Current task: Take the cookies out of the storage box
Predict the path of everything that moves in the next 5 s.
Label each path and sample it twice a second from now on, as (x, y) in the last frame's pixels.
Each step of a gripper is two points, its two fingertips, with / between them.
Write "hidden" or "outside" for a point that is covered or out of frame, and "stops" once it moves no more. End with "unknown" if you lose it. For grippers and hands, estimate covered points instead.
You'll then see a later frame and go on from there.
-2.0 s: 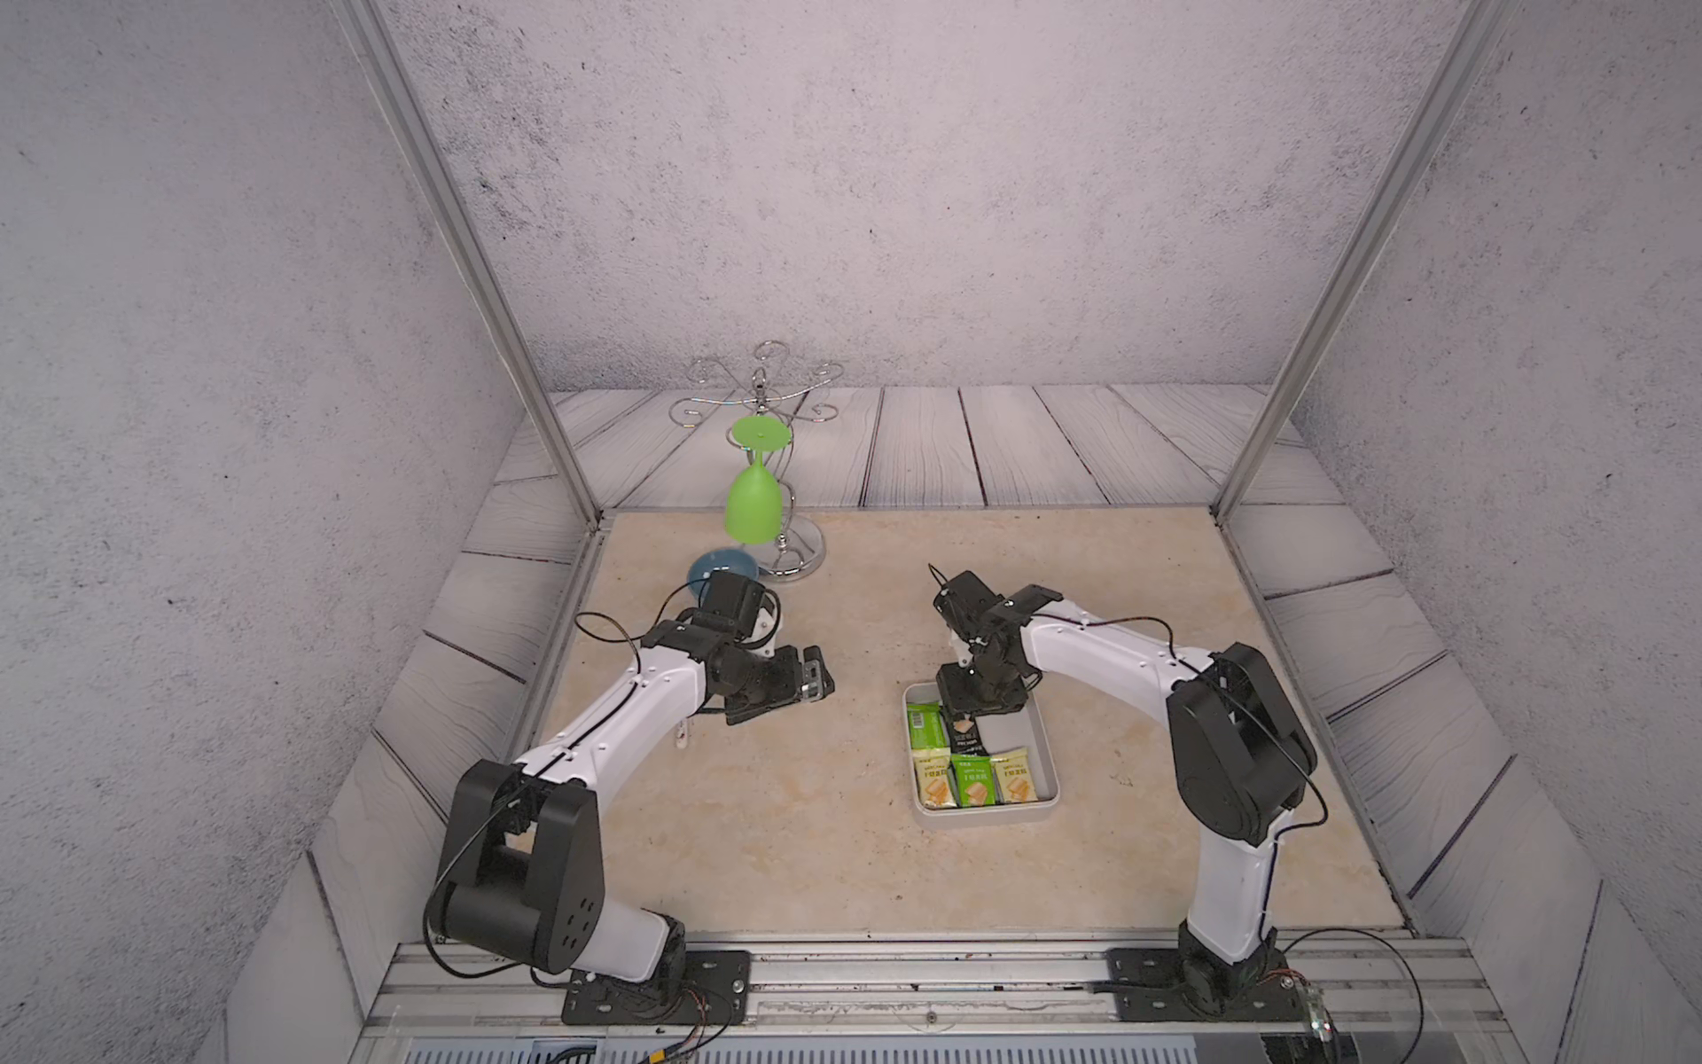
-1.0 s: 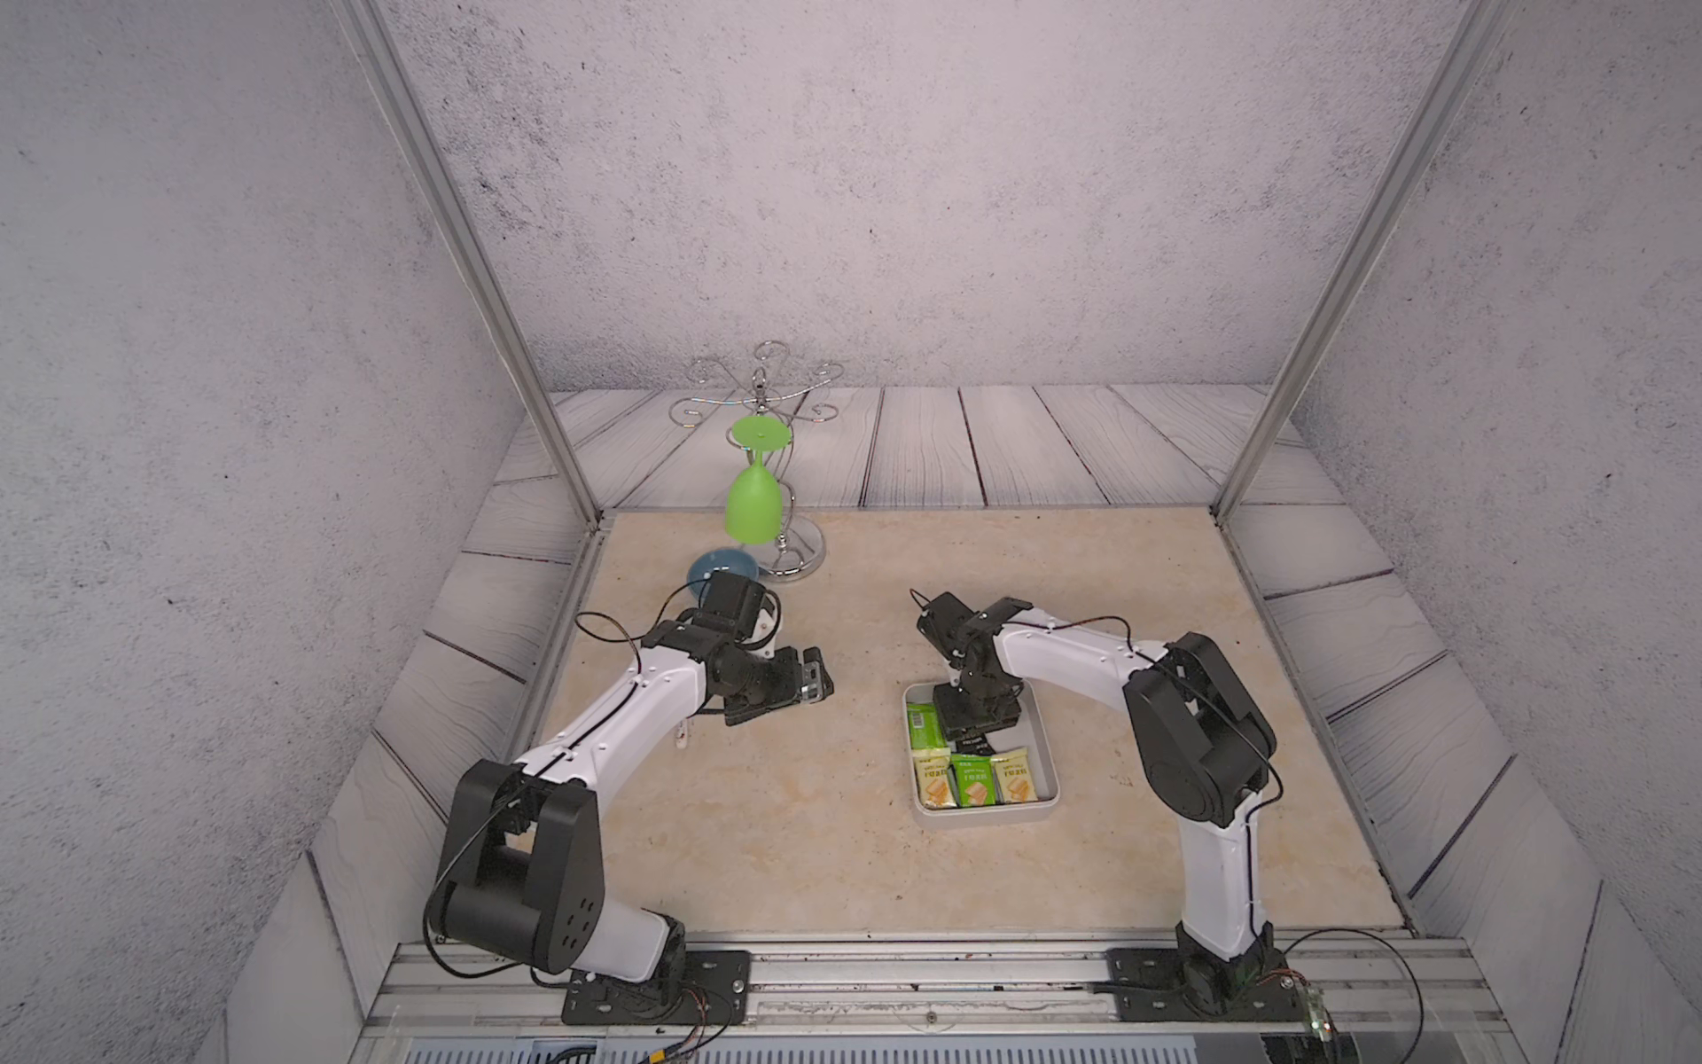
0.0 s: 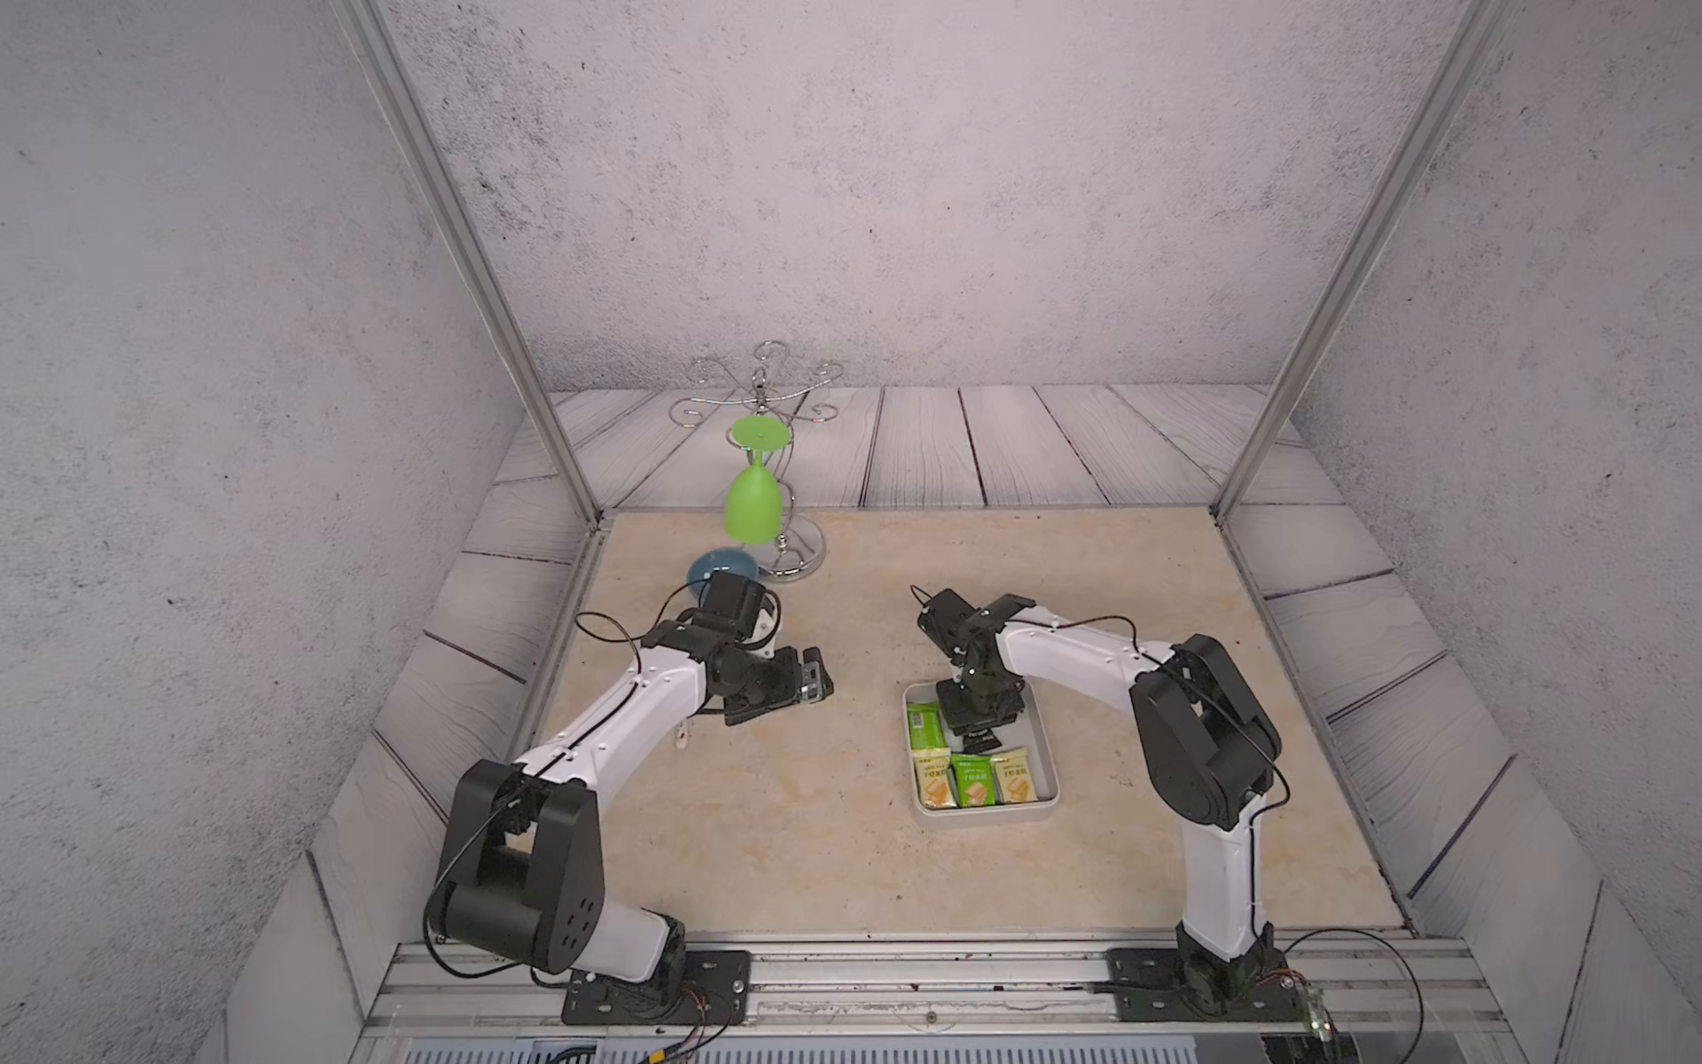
black cookie packet: (976, 729) (979, 716) (959, 664) (972, 638) (996, 638) stops
robot's right gripper: (958, 731)/(984, 724) (961, 712)/(988, 707) (936, 648)/(963, 645) (959, 634)/(985, 632) (979, 635)/(1004, 634) (973, 646)/(1001, 646) (972, 622)/(1009, 622) (1003, 684)/(1043, 684) (1000, 755)/(1040, 754) (996, 767)/(1036, 762) (995, 776)/(1034, 770)

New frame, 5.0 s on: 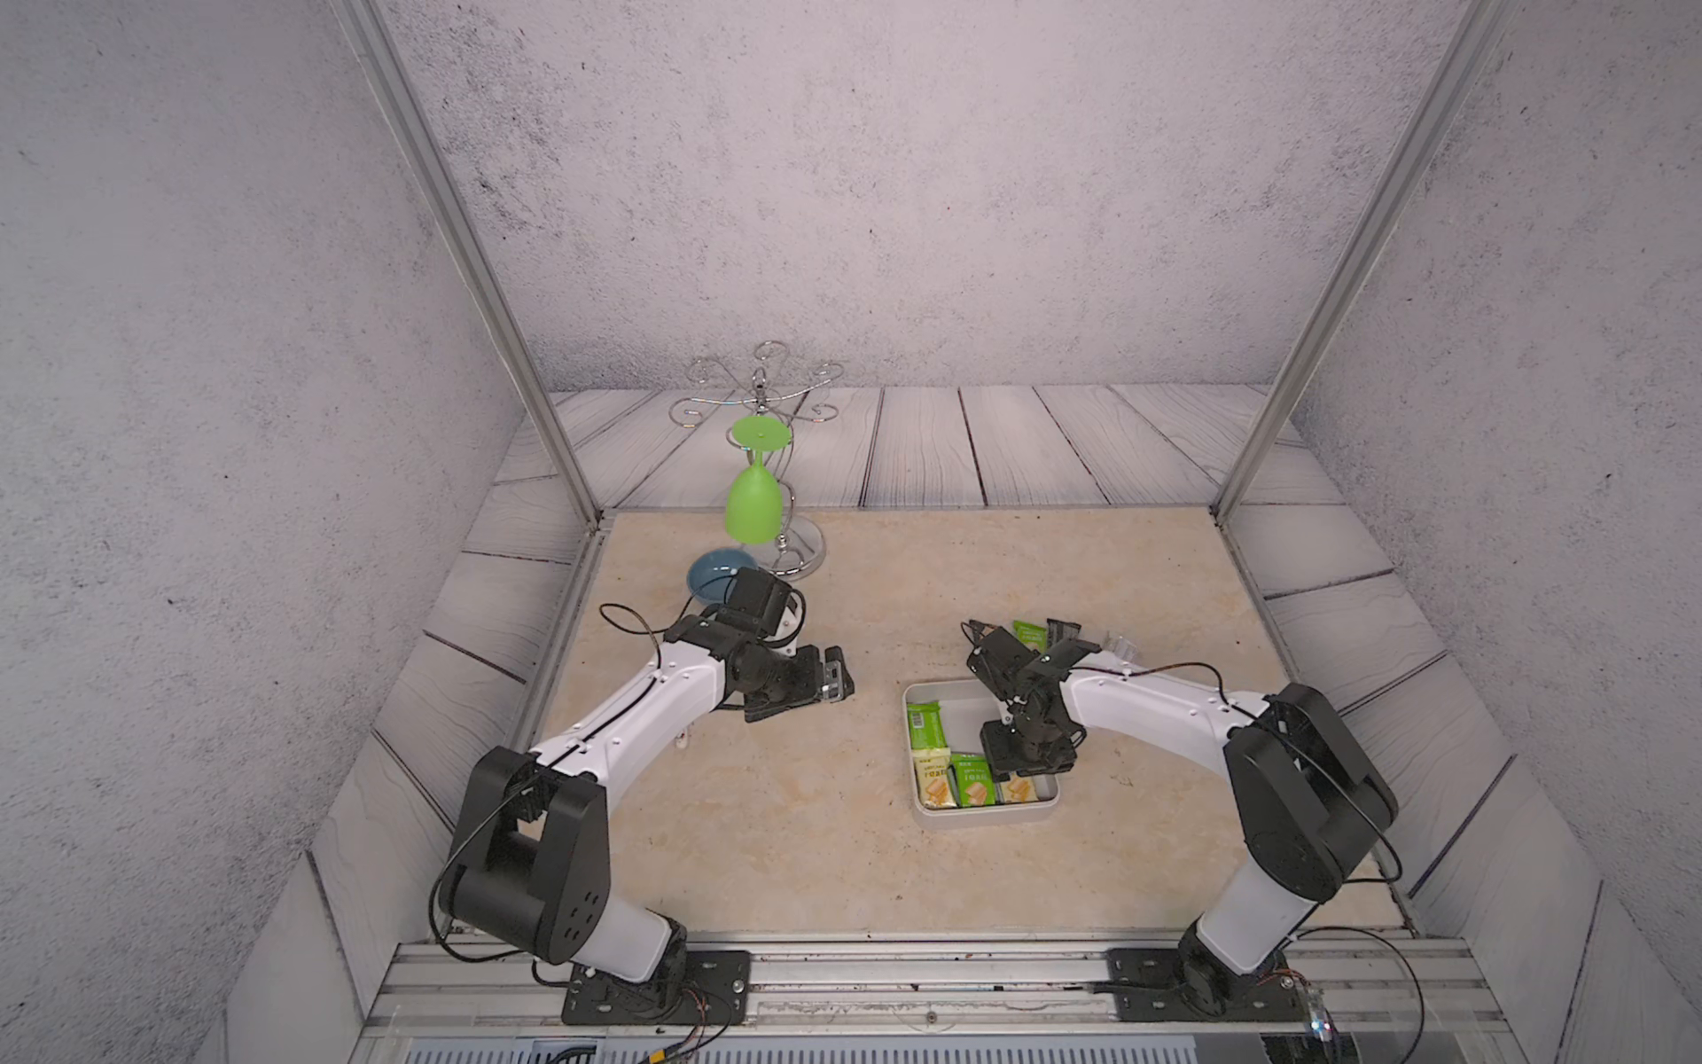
yellow cookie packet: (1013, 777) (1017, 778) (1016, 765) (1018, 738) (1054, 706) (1089, 724) (1082, 742) stops
robot's right gripper: (995, 776)/(1034, 770) (997, 779)/(1031, 773) (994, 762)/(1024, 758) (988, 721)/(1019, 717) (1039, 687)/(1071, 685) (1070, 716)/(1100, 717) (1063, 732)/(1095, 733) (1063, 706)/(1102, 708) (1044, 708)/(1082, 709) (997, 740)/(1037, 739) (999, 764)/(1039, 762)

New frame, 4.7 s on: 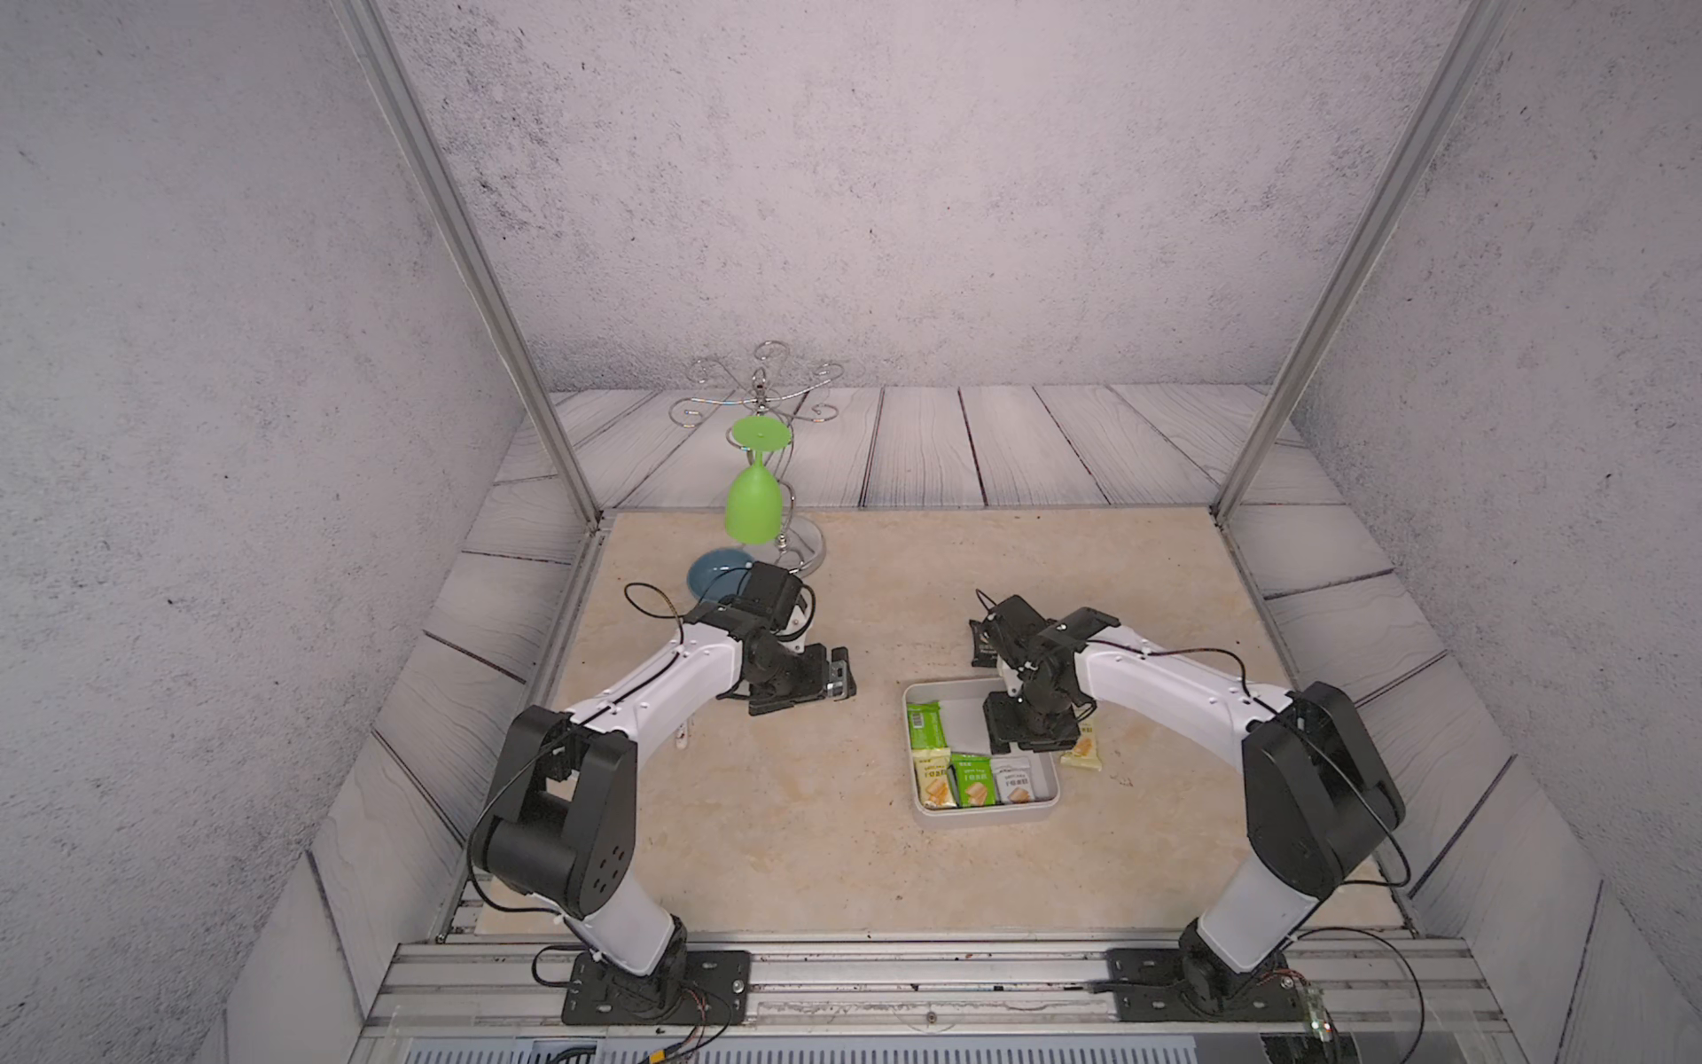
white cookie packet: (1013, 779) (1015, 779) (1016, 779) (1017, 779) (1017, 770) (1011, 739) (1033, 692) (1085, 700) (1120, 732) stops
robot's left gripper: (794, 703)/(854, 691) (793, 702)/(853, 691) (792, 701)/(852, 690) (791, 701)/(852, 691) (791, 700)/(852, 691) (791, 700)/(852, 691) (791, 700)/(852, 691) (790, 703)/(851, 693) (791, 695)/(852, 684) (801, 695)/(864, 682) (833, 700)/(900, 693)
robot's right gripper: (993, 750)/(1034, 749) (998, 770)/(1038, 768) (992, 781)/(1033, 778) (995, 779)/(1031, 777) (998, 763)/(1029, 760) (993, 733)/(1021, 730) (997, 668)/(1026, 666) (1090, 685)/(1119, 686) (1107, 725)/(1136, 727) (1103, 722)/(1137, 727) (1103, 705)/(1143, 713)

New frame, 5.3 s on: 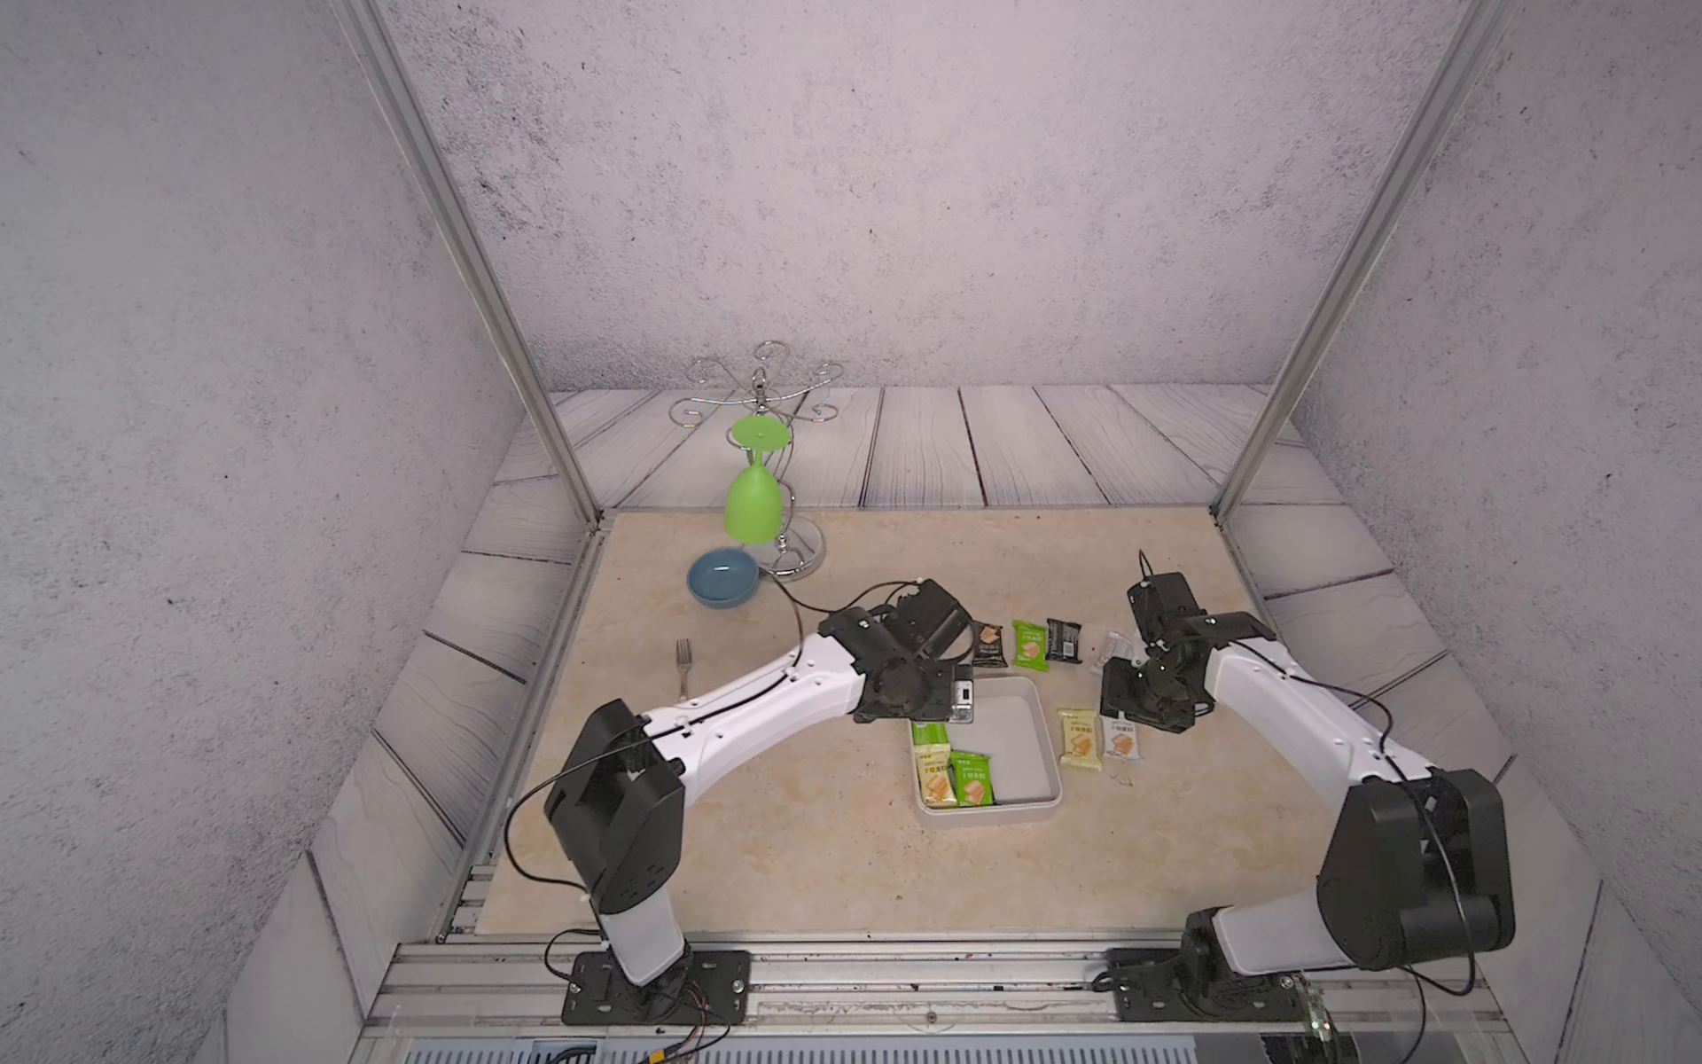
green cookie packet: (971, 779) (971, 779) (971, 779) (971, 780) (971, 781) (971, 782) (973, 782) (973, 782) (968, 761) (862, 686) (844, 684)
robot's left gripper: (890, 706)/(961, 705) (941, 740)/(1003, 740) (948, 765)/(1002, 763) (950, 773)/(998, 772) (952, 774)/(998, 775) (953, 779)/(999, 780) (957, 782)/(992, 784) (957, 777)/(991, 780) (945, 744)/(981, 745) (844, 676)/(878, 674) (825, 677)/(855, 677)
robot's right gripper: (1103, 709)/(1143, 719) (1110, 743)/(1150, 756) (1104, 749)/(1143, 762) (1102, 748)/(1140, 761) (1102, 748)/(1140, 761) (1102, 748)/(1140, 761) (1102, 748)/(1140, 761) (1101, 749)/(1139, 761) (1099, 748)/(1137, 761) (1096, 743)/(1133, 756) (1097, 731)/(1135, 744)

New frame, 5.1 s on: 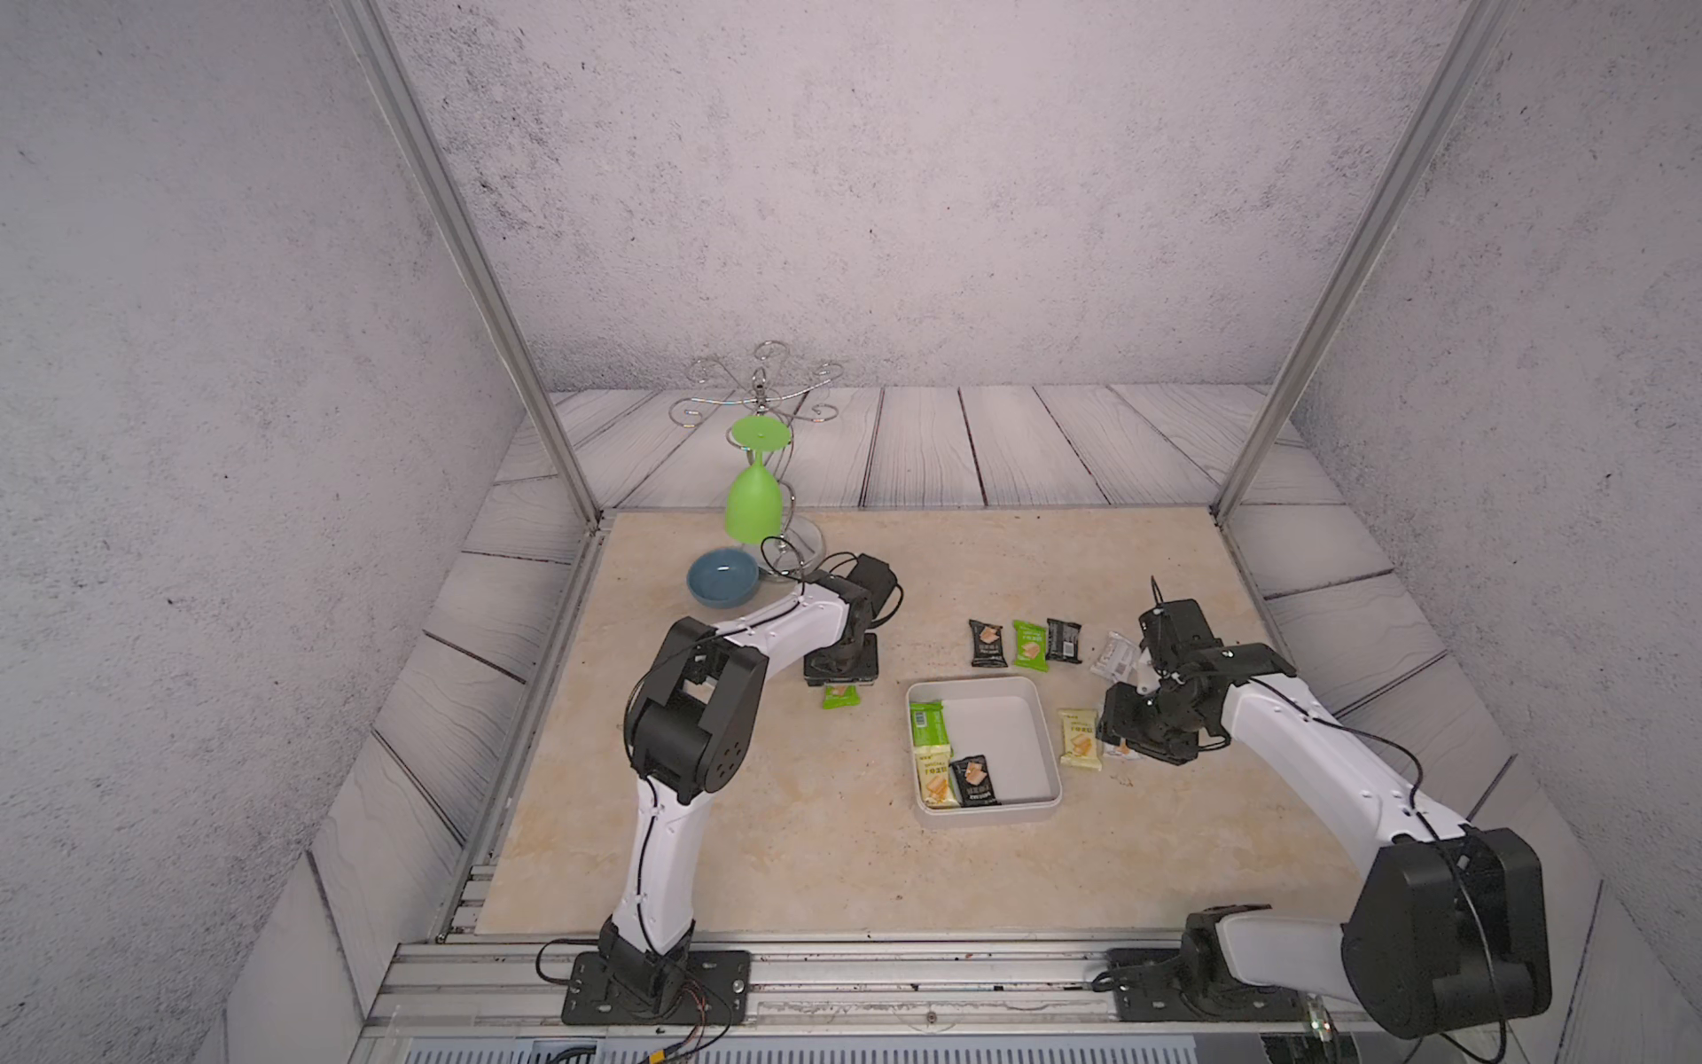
black cookie packet: (973, 779) (973, 779) (973, 779) (973, 779) (973, 779) (973, 779) (973, 779) (973, 779) (978, 779) (981, 772) (964, 738)
robot's left gripper: (825, 680)/(855, 679) (821, 675)/(865, 674) (834, 665)/(886, 658) (907, 728)/(963, 721) (952, 769)/(1009, 764) (949, 782)/(1005, 776) (955, 787)/(1010, 781) (957, 791)/(1008, 786) (961, 789)/(994, 788) (971, 767)/(1004, 768) (955, 730)/(990, 730)

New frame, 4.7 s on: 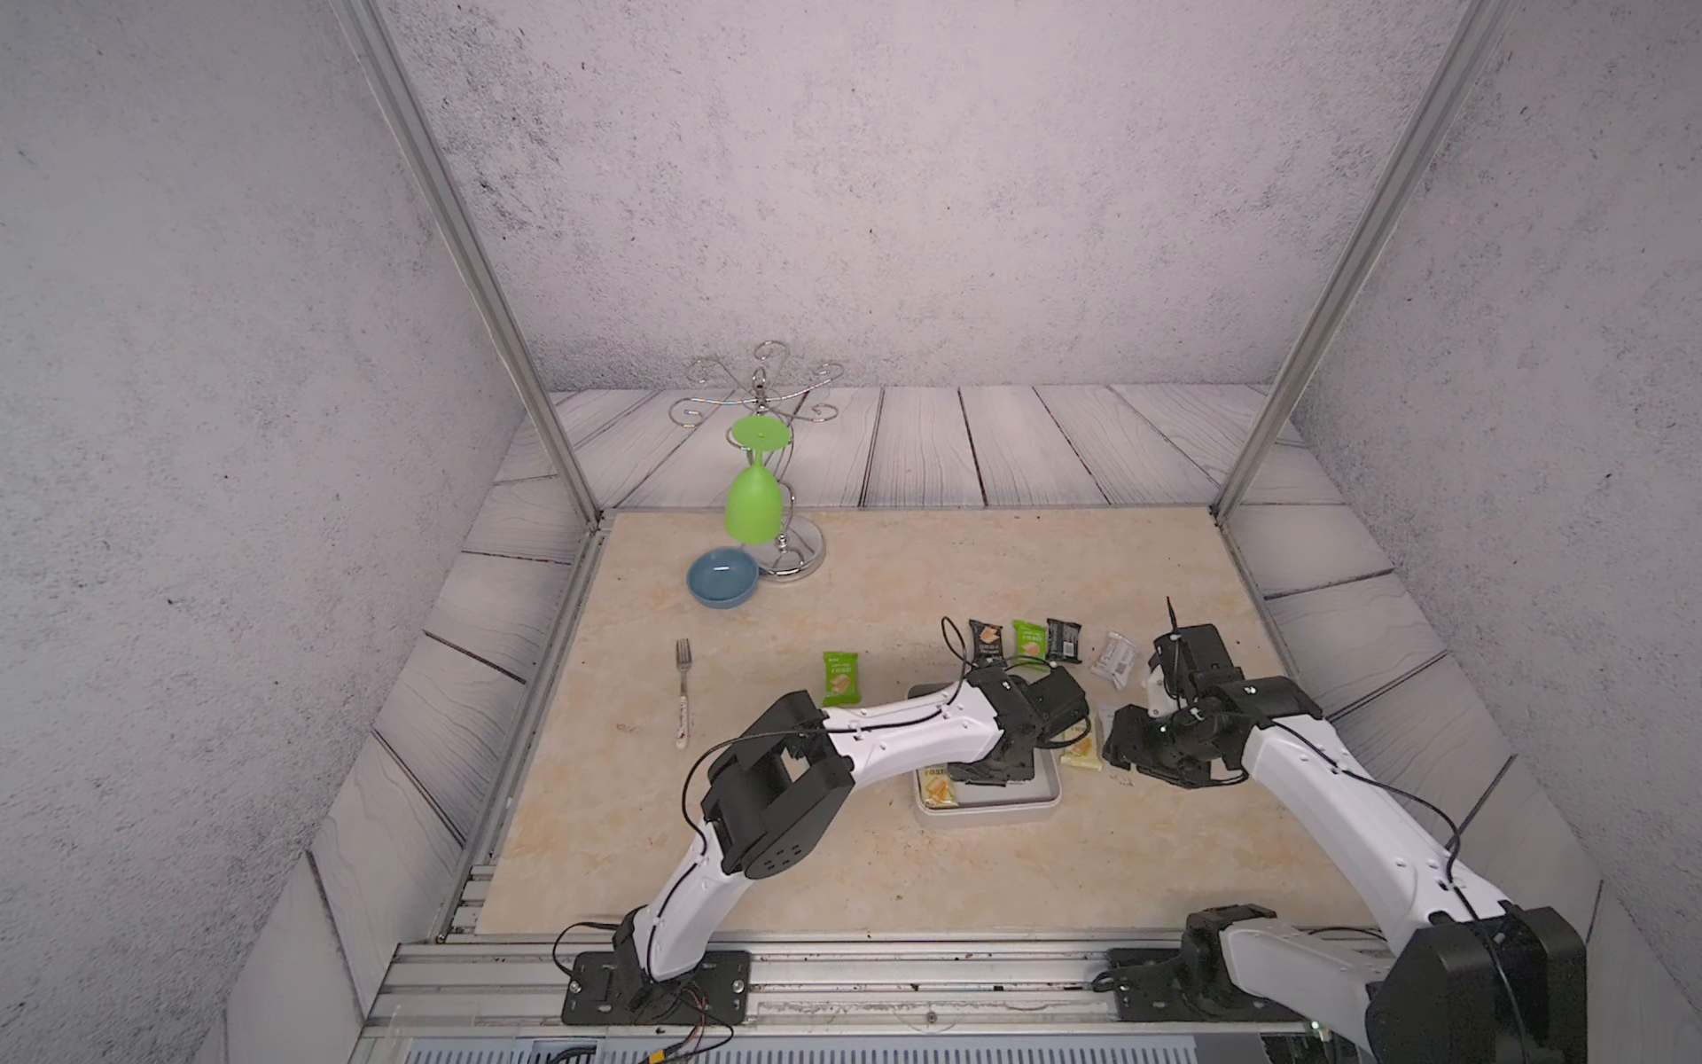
black cookie packet: (981, 766) (949, 713) (859, 740) (841, 753) stops
robot's left gripper: (966, 761)/(999, 762) (925, 711)/(960, 709) (826, 741)/(861, 738) (823, 757)/(857, 757) (826, 758)/(865, 758) (817, 743)/(870, 742) (871, 717)/(926, 716) (926, 720)/(979, 726) (922, 722)/(972, 727) stops
robot's right gripper: (1105, 754)/(1144, 766) (1098, 748)/(1135, 762) (1066, 726)/(1102, 740) (1051, 698)/(1086, 712) (1058, 700)/(1093, 714) (1071, 703)/(1108, 716) (1087, 752)/(1125, 766) (1090, 763)/(1129, 775) stops

